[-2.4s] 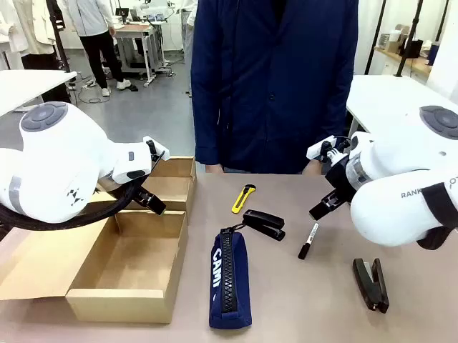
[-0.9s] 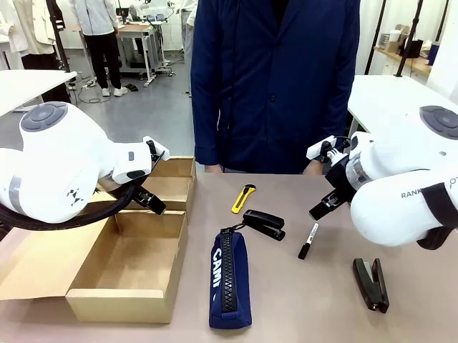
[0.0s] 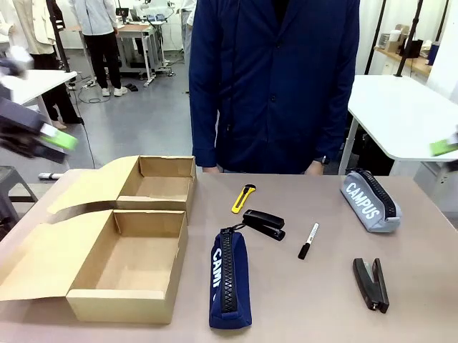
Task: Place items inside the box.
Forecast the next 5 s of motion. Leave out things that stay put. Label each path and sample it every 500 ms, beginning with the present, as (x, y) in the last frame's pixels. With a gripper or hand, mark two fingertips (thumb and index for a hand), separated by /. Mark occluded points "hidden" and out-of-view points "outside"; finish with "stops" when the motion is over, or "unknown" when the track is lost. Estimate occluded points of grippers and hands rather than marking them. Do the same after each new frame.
black stapler: (371, 285) (371, 285) (371, 285) (371, 285) (371, 285) (371, 285) (346, 245) (305, 178) (267, 154) (223, 150) (152, 184)
hand on the left: (220, 182)/(213, 193) (223, 183)/(216, 194) (223, 183)/(217, 194) (220, 183)/(214, 193) (216, 180)/(209, 191) (214, 175)/(206, 186) (226, 163)/(220, 174) (248, 148)/(245, 159) (250, 145)/(245, 158) (233, 152)/(223, 166) (157, 185)/(141, 193)
hand on the right: (304, 179)/(309, 190) (306, 179)/(310, 190) (306, 178)/(310, 189) (301, 153)/(300, 162) (332, 225)/(353, 242) (349, 269)/(377, 292) (332, 239)/(354, 263) (294, 170)/(307, 193) (284, 146)/(287, 164) (281, 136)/(276, 150) outside
robot's left gripper: (78, 153)/(73, 163) outside outside/(0, 176) outside stops
robot's right gripper: (439, 169)/(422, 152) outside outside outside outside outside outside outside outside (421, 201)/(400, 175) (295, 256)/(261, 249)

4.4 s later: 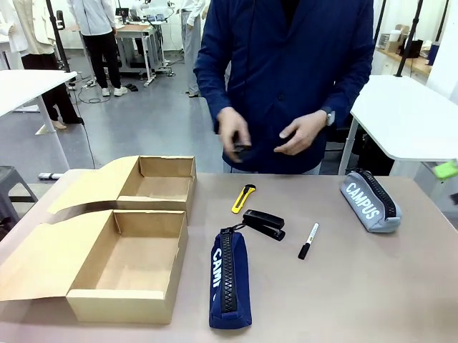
black stapler: (238, 144) (166, 177) (151, 185) stops
hand on the left: (248, 145)/(239, 161) (172, 178)/(157, 188) outside outside outside outside outside outside outside outside outside
hand on the right: (281, 136)/(276, 150) outside outside outside outside outside (290, 177)/(295, 188) (307, 172)/(313, 185) (323, 168)/(332, 182) (340, 163)/(351, 179) (284, 131)/(284, 146)
robot's right gripper: (444, 201)/(426, 174) (309, 244)/(276, 234) (317, 235)/(285, 224) (278, 263)/(232, 259) (253, 264)/(207, 265) (248, 264)/(204, 270) (249, 294)/(208, 298) (237, 298)/(219, 300) (231, 292)/(226, 292) (230, 291)/(227, 291) (225, 286)/(221, 286)

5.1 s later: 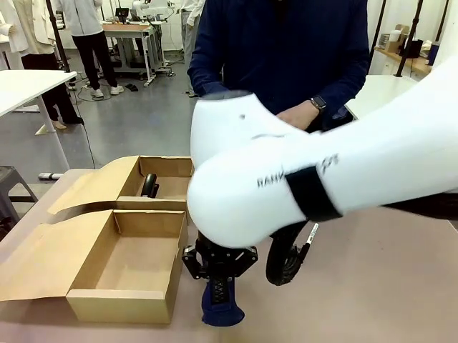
navy pencil case: (221, 274) (231, 279) (208, 249) (133, 236) (116, 236) (118, 250) (119, 258) stops
gray pencil case: hidden hidden (167, 161) (175, 179) hidden hidden hidden hidden hidden hidden hidden
hand on the right: (273, 124)/(270, 140) outside outside (312, 179)/(317, 190) (308, 182)/(313, 192) outside outside outside outside outside outside
robot's right gripper: (221, 287)/(217, 287) (233, 292)/(229, 292) (219, 269)/(215, 268) (124, 236)/(121, 234) (112, 243)/(109, 241) (117, 258)/(114, 257) (113, 274)/(111, 273) (118, 277)/(106, 272) (123, 278)/(98, 269) (130, 275)/(93, 261) (140, 267)/(100, 251)

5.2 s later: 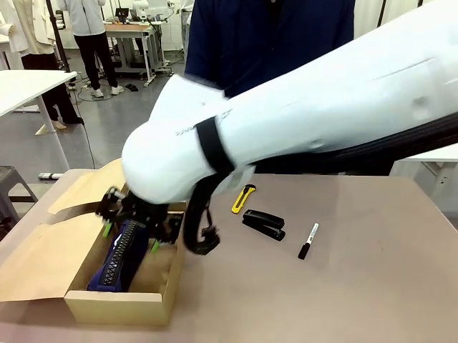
yellow utility knife: (243, 199) (243, 199) (231, 189) (199, 165) (181, 170) (167, 183) (159, 191) stops
hand on the left: outside outside (240, 186)/(225, 193) (206, 163)/(197, 170) (192, 158)/(182, 165) (182, 158)/(172, 166) (176, 157)/(165, 166) outside outside outside (209, 182)/(202, 191)
hand on the right: outside outside outside (311, 179)/(316, 190) (309, 179)/(314, 190) (306, 179)/(311, 190) (301, 178)/(306, 189) (293, 177)/(298, 188) (291, 177)/(296, 188) (293, 176)/(297, 187) (287, 165)/(288, 173)
robot's right gripper: (151, 248)/(110, 230) (195, 229)/(155, 201) (199, 183)/(162, 146) (337, 135)/(335, 72) outside outside outside outside outside (410, 213)/(394, 183) (389, 201)/(362, 183)

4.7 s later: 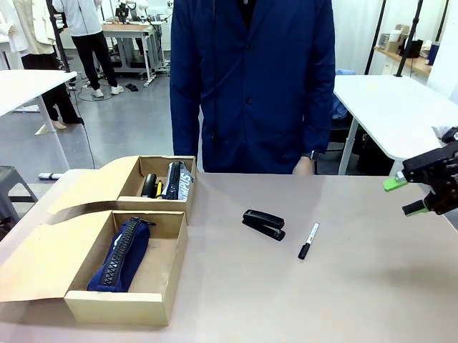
white marker with black cap: (308, 241) (308, 241) (308, 241) (308, 241) (309, 204) (283, 175) (251, 146) (188, 140) (149, 167) hidden hidden
hand on the left: outside (209, 182)/(202, 191) (216, 179)/(209, 190) (217, 177)/(210, 188) (216, 174)/(208, 184) (230, 161)/(229, 171) (248, 146)/(255, 157) (185, 141)/(187, 152) (149, 169)/(143, 175) (151, 184)/(138, 192) (161, 181)/(139, 193)
hand on the right: (293, 176)/(298, 186) (283, 157)/(282, 164) (295, 212)/(301, 227) (296, 232)/(300, 254) (301, 204)/(305, 217) (277, 174)/(282, 184) (246, 145)/(252, 152) (269, 149)/(272, 155) (298, 171)/(302, 180) (302, 177)/(307, 187) (300, 177)/(305, 188)
robot's right gripper: (401, 211)/(382, 187) (381, 200)/(351, 185) outside/(446, 186) outside outside (444, 214)/(405, 196) (337, 215)/(300, 208) (339, 224)/(300, 218) (302, 214)/(265, 216) (281, 204)/(246, 201) (280, 206)/(245, 203)

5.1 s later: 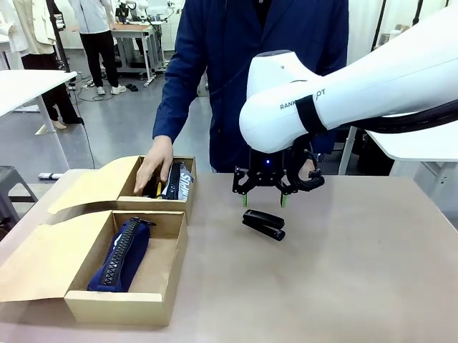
black stapler: (264, 224) (264, 224) (264, 224) (264, 224) (264, 224) (264, 224) (262, 225) (285, 224) (344, 221) (388, 186) (371, 177)
cardboard box with hinged lid: (136, 187) (136, 187) (136, 187) (136, 187) (136, 187) (136, 187) (136, 187) (136, 187) (136, 187) (135, 175) (153, 176)
hand on the left: (163, 180)/(140, 193) (203, 135)/(197, 141) outside outside outside outside outside (197, 167)/(187, 175) (156, 149)/(141, 152) (125, 123)/(124, 139) (160, 118)/(150, 131)
hand on the right: (300, 177)/(304, 188) outside outside outside outside outside outside outside (107, 166)/(99, 190) (99, 158)/(92, 188) (144, 151)/(126, 173)
robot's right gripper: (279, 205)/(245, 204) (268, 197)/(244, 208) (273, 201)/(255, 215) (273, 213)/(255, 227) (273, 223)/(257, 237) (266, 231)/(263, 234) (267, 231)/(264, 234) (272, 228)/(265, 232) (336, 233)/(326, 229) (392, 190)/(383, 178) (377, 191)/(368, 181)

